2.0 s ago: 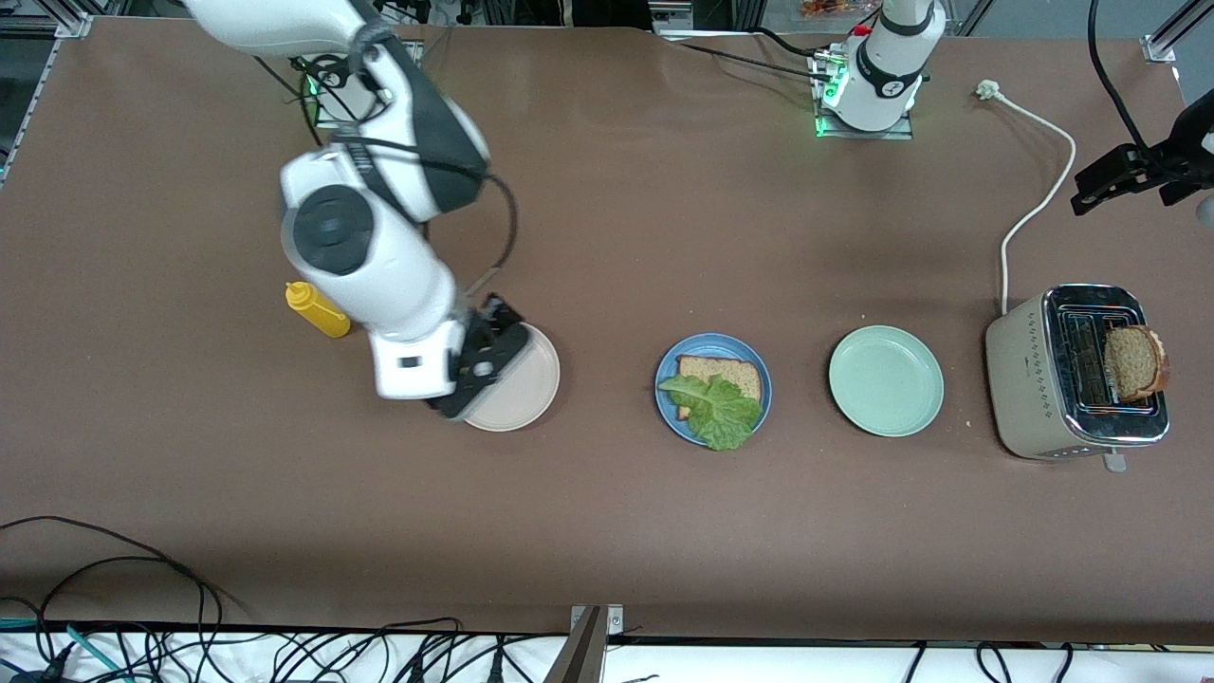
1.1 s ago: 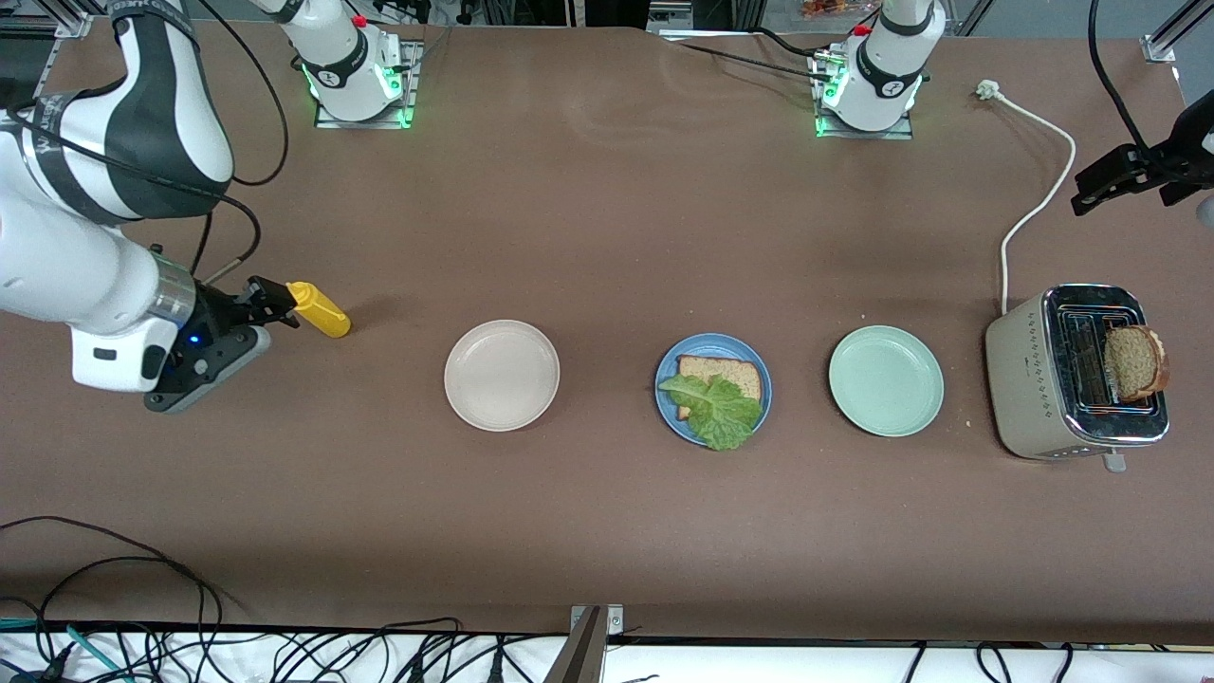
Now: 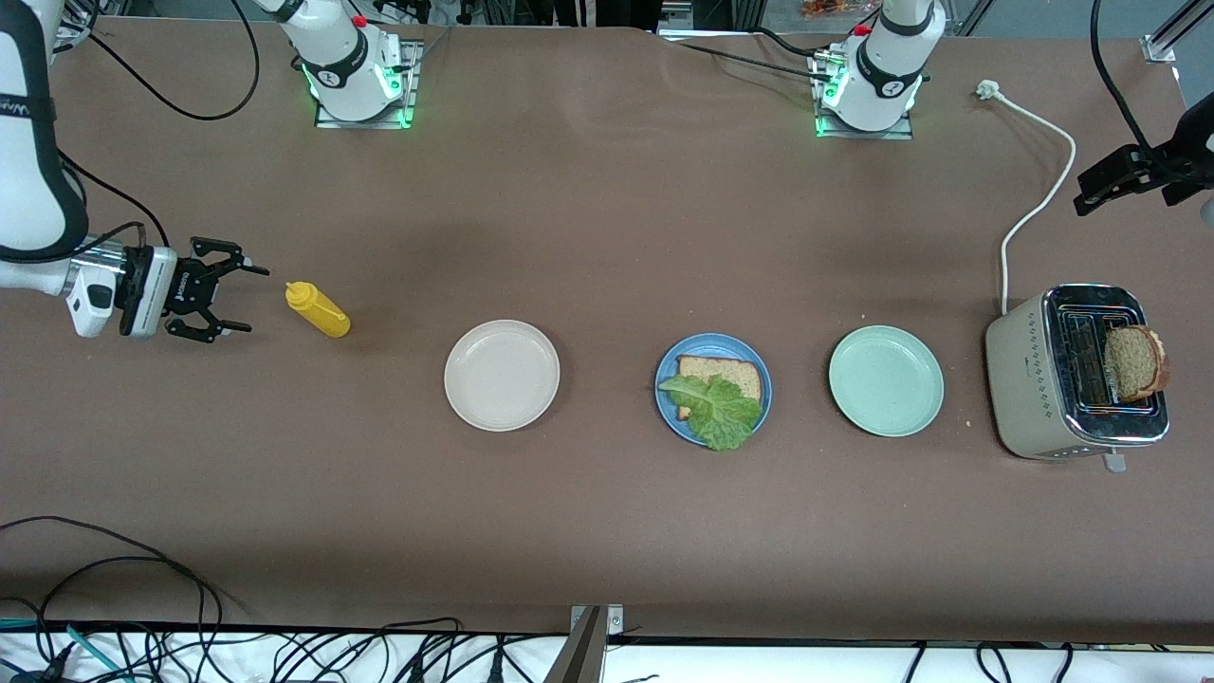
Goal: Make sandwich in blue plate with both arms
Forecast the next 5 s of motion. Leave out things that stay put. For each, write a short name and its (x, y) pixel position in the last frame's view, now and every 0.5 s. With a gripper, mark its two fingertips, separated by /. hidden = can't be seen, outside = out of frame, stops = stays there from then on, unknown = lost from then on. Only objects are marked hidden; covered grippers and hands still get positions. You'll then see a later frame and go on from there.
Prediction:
yellow mustard bottle: (317, 309) (317, 309) (321, 310) (325, 311) (327, 319) (317, 340) (316, 362) (354, 375) (463, 363) (546, 331) (592, 314)
robot's right gripper: (250, 325)/(267, 274) (288, 331)/(296, 280) (299, 336)/(305, 288) (325, 342)/(329, 293) (348, 347)/(349, 298) (361, 341)/(362, 318) (334, 373)/(335, 364) (370, 377)/(372, 368) (462, 374)/(467, 365) (537, 350)/(541, 342) (589, 332)/(592, 326)

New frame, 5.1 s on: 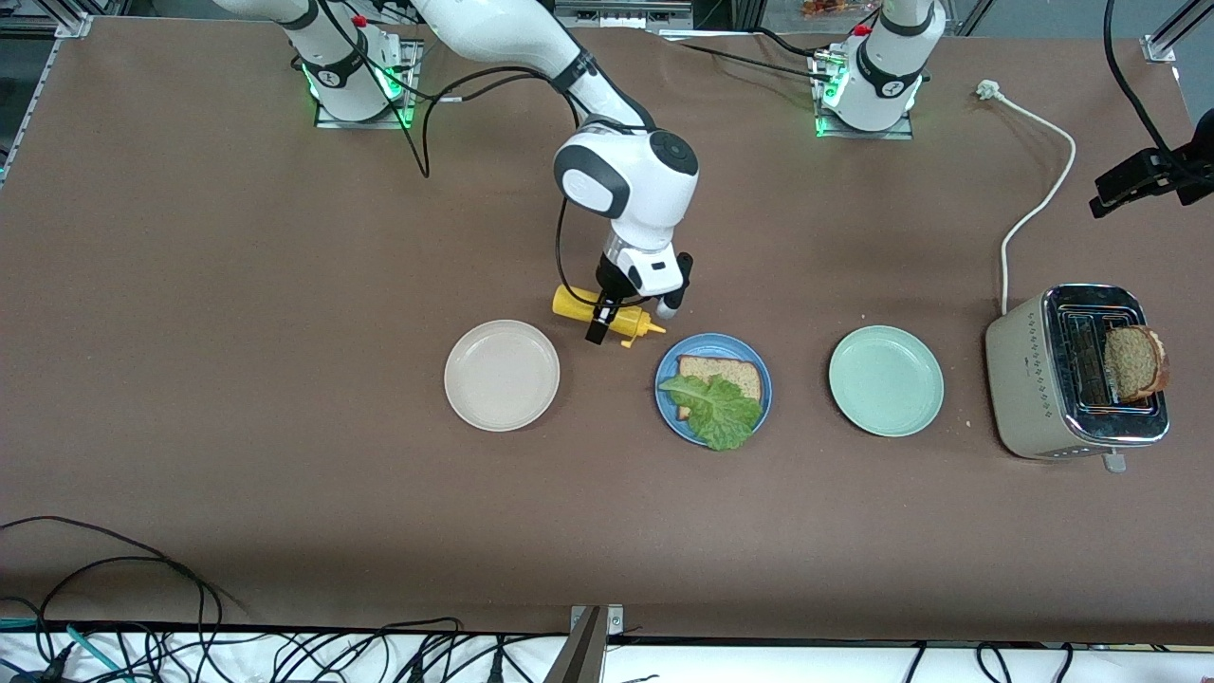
yellow mustard bottle: (603, 313) (597, 336) (585, 363) (585, 369) (588, 369) (591, 364) (592, 362) (587, 358) (517, 362) (422, 369) (342, 368)
robot's left gripper: (1096, 209)/(1177, 198) (1102, 209)/(1183, 197) (1097, 212)/(1177, 200) (1091, 241)/(1167, 226) (1105, 265)/(1178, 249) (1142, 303)/outside (1165, 321)/outside (1149, 344)/outside (1147, 348)/(1205, 349) (1147, 353)/(1181, 354) (1157, 355)/(1165, 355)
robot's right gripper: (594, 335)/(597, 329) (586, 359)/(588, 353) (572, 387)/(575, 382) (579, 397)/(580, 394) (574, 392)/(574, 392) (575, 392)/(575, 391) (579, 390)/(579, 389) (577, 391)/(577, 391) (517, 375)/(517, 374) (423, 378)/(423, 378) (342, 365)/(343, 365)

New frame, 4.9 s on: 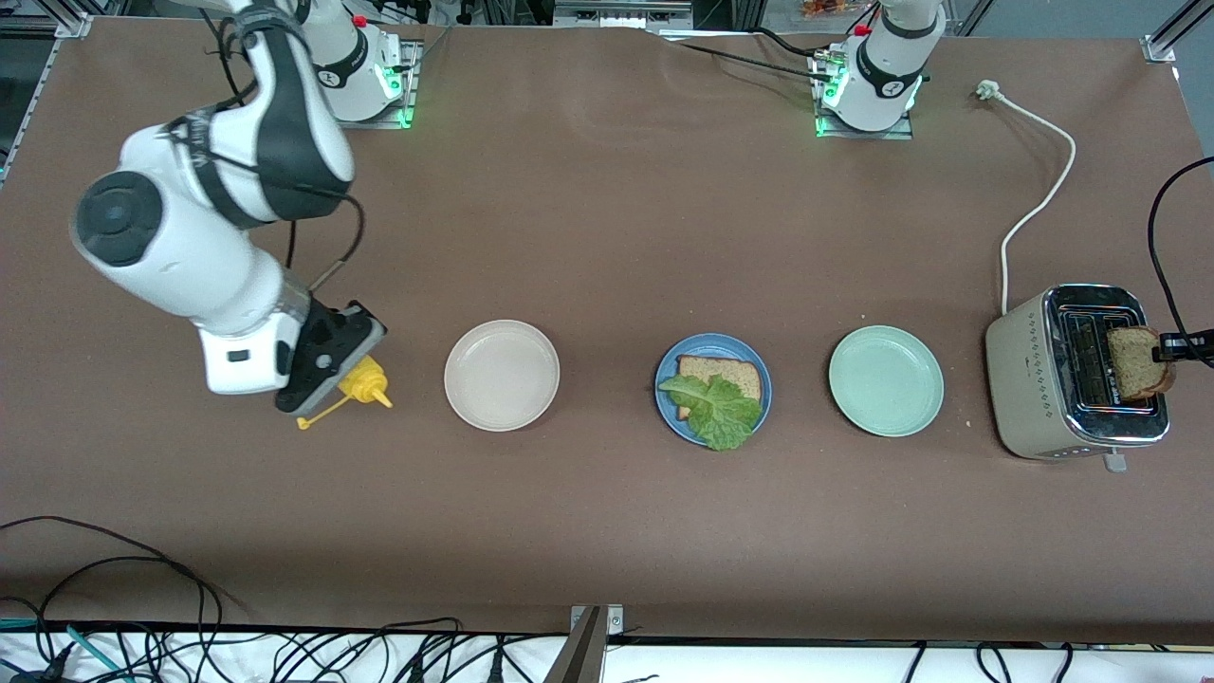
yellow mustard bottle: (353, 374) (315, 352) (291, 333) (295, 317) (305, 308) stops
toasted bread slice: (1138, 362) (1143, 359) (1149, 333) (1154, 312) (1104, 318) (986, 333) (867, 347) (767, 356) (716, 374) (708, 386) (712, 386)
robot's left gripper: (1157, 355)/(1165, 355) (1159, 355)/(1164, 355) (1194, 317)/(1201, 318) (1211, 284)/outside (1199, 295)/(1206, 296) (1059, 310)/(1065, 311) (907, 332)/(911, 333) (793, 340)/(796, 340) (738, 370)/(741, 369) (739, 373)/(742, 373) (744, 378)/(755, 377)
robot's right gripper: (357, 372)/(358, 371) (324, 353)/(325, 353) (319, 342)/(319, 342) (333, 322)/(333, 322) (347, 309)/(347, 309) (347, 308)/(347, 308) (342, 313)/(342, 307) (339, 324)/(340, 289) (323, 321)/(325, 282) (283, 321)/(283, 271) (200, 334)/(198, 281)

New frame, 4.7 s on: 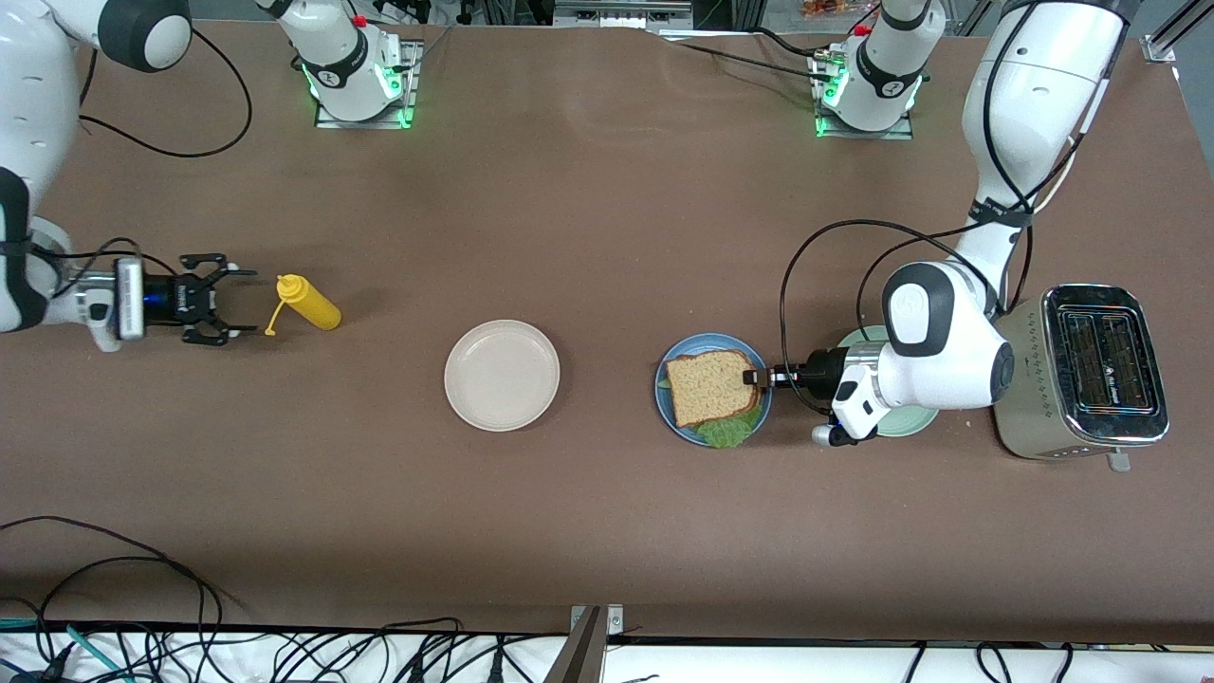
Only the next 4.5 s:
robot's left gripper: (744, 376)/(747, 375) (745, 381)/(765, 378) (762, 388)/(788, 385) (834, 377)/(879, 386) (901, 359)/(957, 372) (996, 276)/(1067, 290) (1071, 193)/(1152, 191) (1072, 184)/(1153, 171) (1063, 188)/(1145, 176) (1059, 190)/(1141, 178)
robot's right gripper: (259, 324)/(259, 274) (178, 337)/(174, 282) (185, 339)/(185, 285) (186, 313)/(208, 276) (154, 283)/(214, 261) (120, 296)/(193, 274) (131, 310)/(203, 289) (148, 292)/(222, 269) (169, 257)/(241, 231) (154, 251)/(226, 228)

